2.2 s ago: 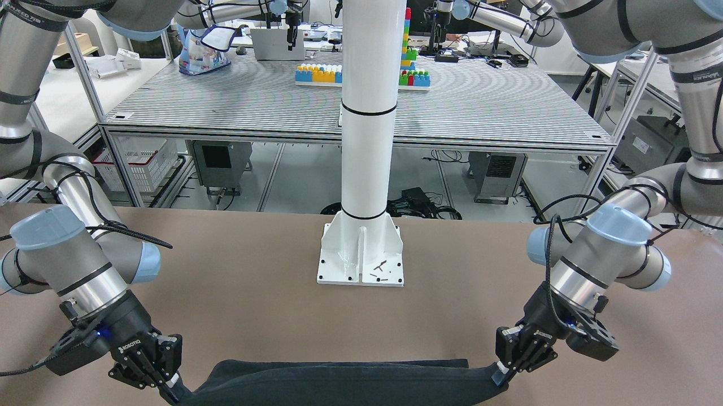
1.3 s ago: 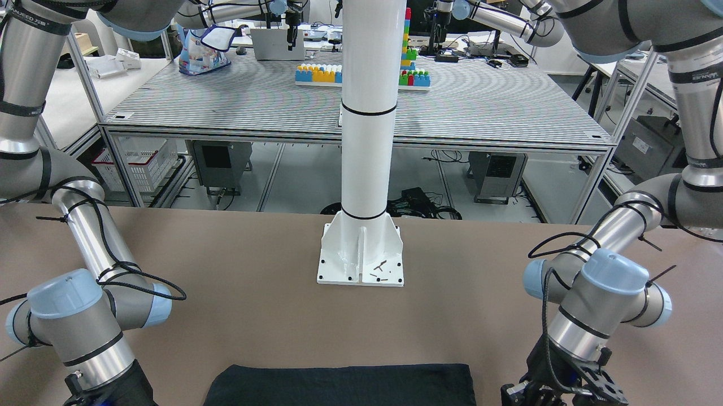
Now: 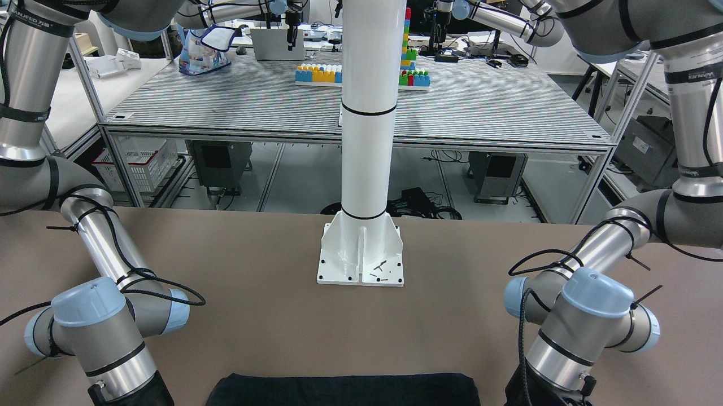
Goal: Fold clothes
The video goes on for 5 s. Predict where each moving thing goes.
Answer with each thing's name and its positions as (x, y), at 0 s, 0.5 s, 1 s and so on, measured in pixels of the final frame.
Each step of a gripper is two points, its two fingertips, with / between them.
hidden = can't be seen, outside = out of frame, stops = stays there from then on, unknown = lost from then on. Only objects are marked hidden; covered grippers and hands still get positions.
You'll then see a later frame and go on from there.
black garment: (343, 391) (344, 391) (344, 391) (345, 391) (345, 391) (345, 391) (345, 391) (333, 386) (330, 373) (335, 355) (337, 350)
left gripper: outside outside outside (202, 404)/(227, 391) (208, 395)/(235, 385) (216, 388)/(240, 380) (225, 386)/(234, 382) (245, 358)/(250, 354) (271, 317)/(278, 312) (298, 273)/(310, 265) (279, 285)/(300, 278)

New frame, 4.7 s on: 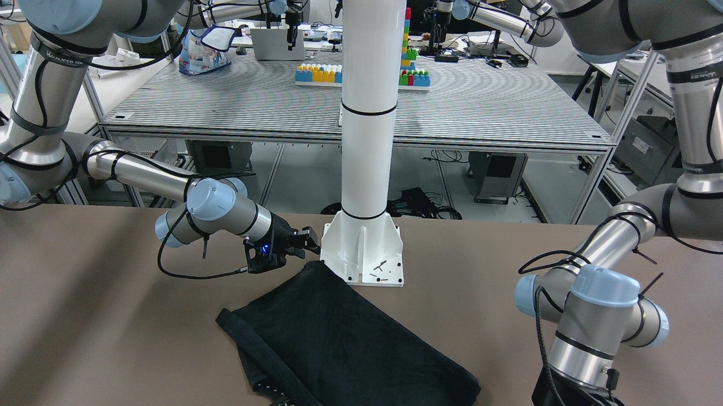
left gripper: (307, 258)/(321, 250) (266, 297)/(290, 291) (224, 336)/(259, 331) (195, 364)/(237, 360) (188, 370)/(230, 368) stops
right gripper: outside outside outside (465, 386)/(499, 398) (450, 372)/(483, 384) (448, 372)/(475, 383) (451, 374)/(467, 381) (453, 376)/(459, 379) (455, 391)/(460, 392) (458, 405)/(463, 405) outside

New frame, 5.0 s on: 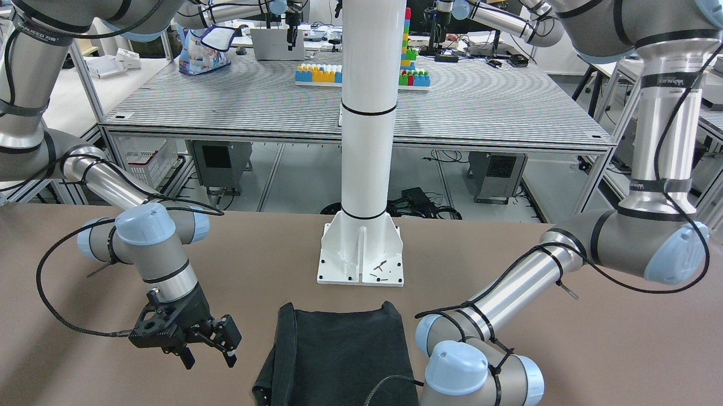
left gripper: (190, 368)/(232, 365) (192, 367)/(233, 364) (202, 365)/(245, 360) (213, 363)/(259, 355) (240, 352)/(285, 341) (260, 334)/(300, 324) (272, 322)/(308, 313) (277, 317)/(307, 310) (282, 313)/(302, 309) (287, 310)/(297, 307) (286, 307)/(291, 305)

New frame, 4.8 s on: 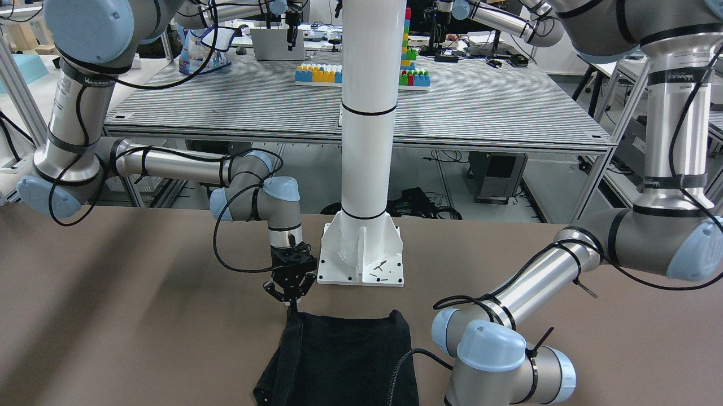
left gripper: (290, 308)/(295, 307) (281, 305)/(285, 304) (271, 303)/(276, 300) (262, 300)/(267, 297) (244, 313)/(264, 313) (230, 334)/(264, 336) (232, 376)/(273, 375) (234, 405)/(283, 404) (240, 405)/(279, 405) (247, 405)/(273, 405) outside

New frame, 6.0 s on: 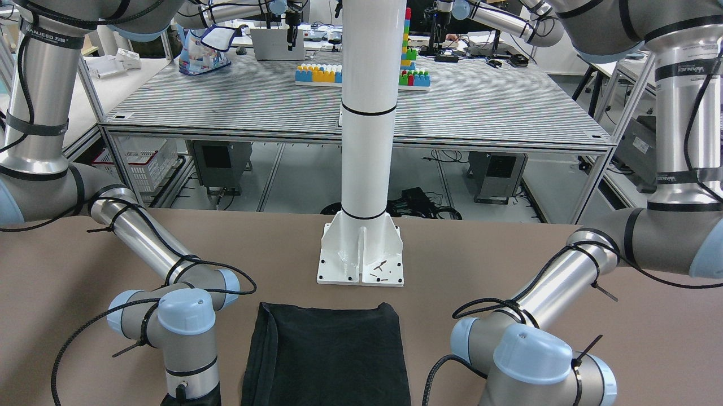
left gripper: outside outside outside outside outside (222, 397)/(265, 395) (248, 378)/(288, 370) (264, 364)/(300, 353) (256, 363)/(291, 355) (254, 358)/(287, 352) (262, 348)/(289, 343)

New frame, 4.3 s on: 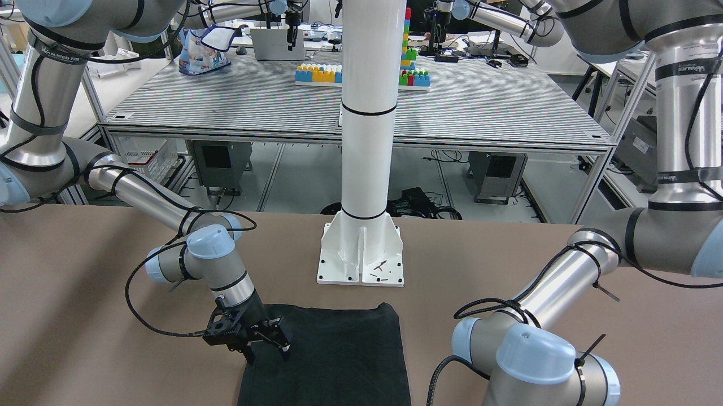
left gripper: (251, 362)/(286, 355) (259, 352)/(288, 346) (266, 342)/(291, 337) (274, 336)/(293, 332) (282, 336)/(296, 332) (289, 336)/(298, 332) (295, 336)/(300, 331) (298, 334)/(302, 330) (301, 331)/(306, 327) stops
right gripper: outside outside outside outside outside outside outside (399, 405)/(435, 405) (400, 365)/(432, 367) (399, 336)/(427, 341) (398, 319)/(421, 327)

